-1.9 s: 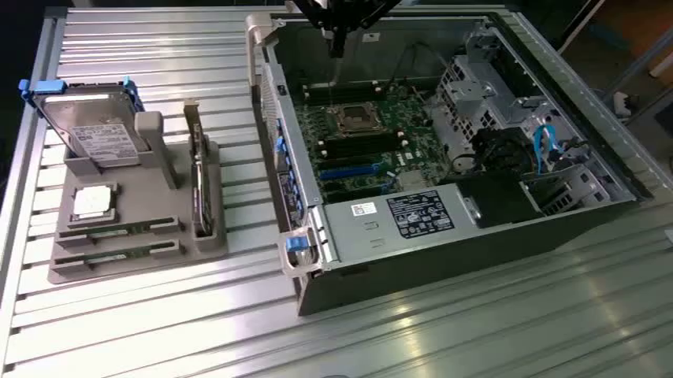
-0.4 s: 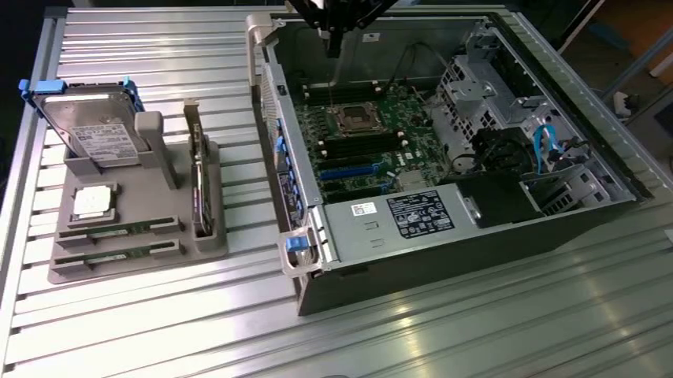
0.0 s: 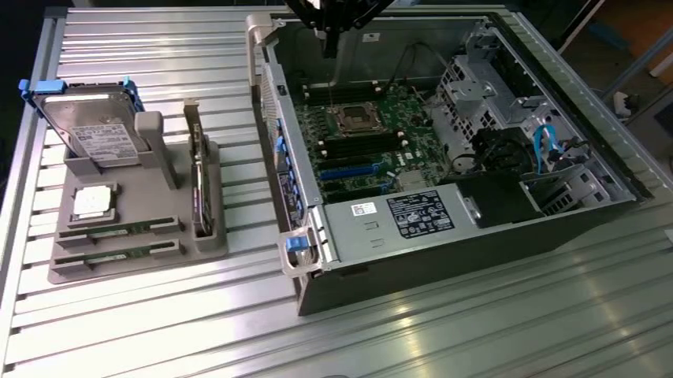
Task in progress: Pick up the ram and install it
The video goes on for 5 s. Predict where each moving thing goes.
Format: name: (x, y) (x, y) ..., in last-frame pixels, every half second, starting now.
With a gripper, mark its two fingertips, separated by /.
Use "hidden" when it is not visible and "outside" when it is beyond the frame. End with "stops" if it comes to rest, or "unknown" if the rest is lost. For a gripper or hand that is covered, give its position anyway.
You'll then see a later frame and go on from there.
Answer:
gripper: (329, 52)/(329, 52) (325, 53)/(324, 53) (321, 53)/(320, 53) (316, 53)/(315, 53) (310, 53)/(310, 53) (304, 54)/(304, 54) (296, 54)/(296, 54) (287, 55)/(287, 55) (280, 55)/(280, 55) (273, 55)/(272, 55) (264, 56)/(263, 56)

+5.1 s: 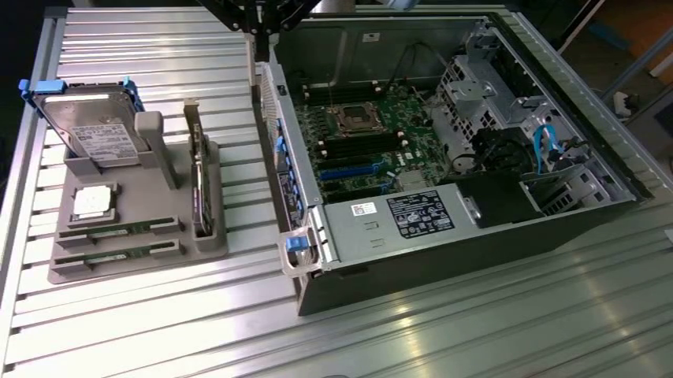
gripper: (262, 56)/(261, 56) (253, 56)/(253, 56) (240, 57)/(240, 57) (230, 58)/(229, 58) (216, 58)/(215, 58) (204, 59)/(204, 59) (188, 60)/(187, 60) (174, 60)/(174, 60) (161, 61)/(160, 61) (148, 62)/(147, 62) (134, 62)/(133, 62)

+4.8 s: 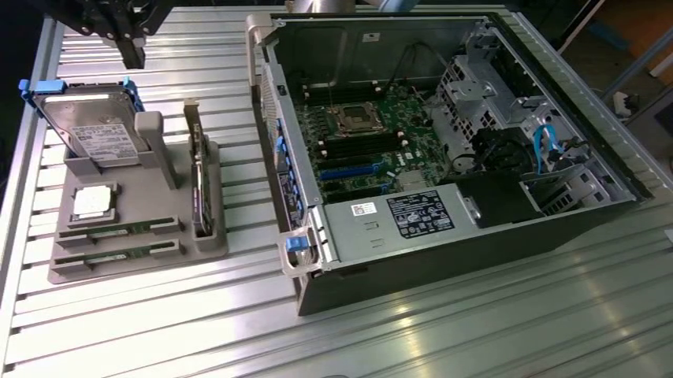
gripper: (140, 62)/(139, 62) (125, 63)/(125, 63) (110, 64)/(109, 64) (96, 64)/(96, 64) (96, 64)/(95, 64) (96, 64)/(95, 64) (95, 67)/(95, 67) (95, 72)/(94, 72) (95, 77)/(94, 77) (94, 81)/(94, 81) (94, 85)/(93, 85)

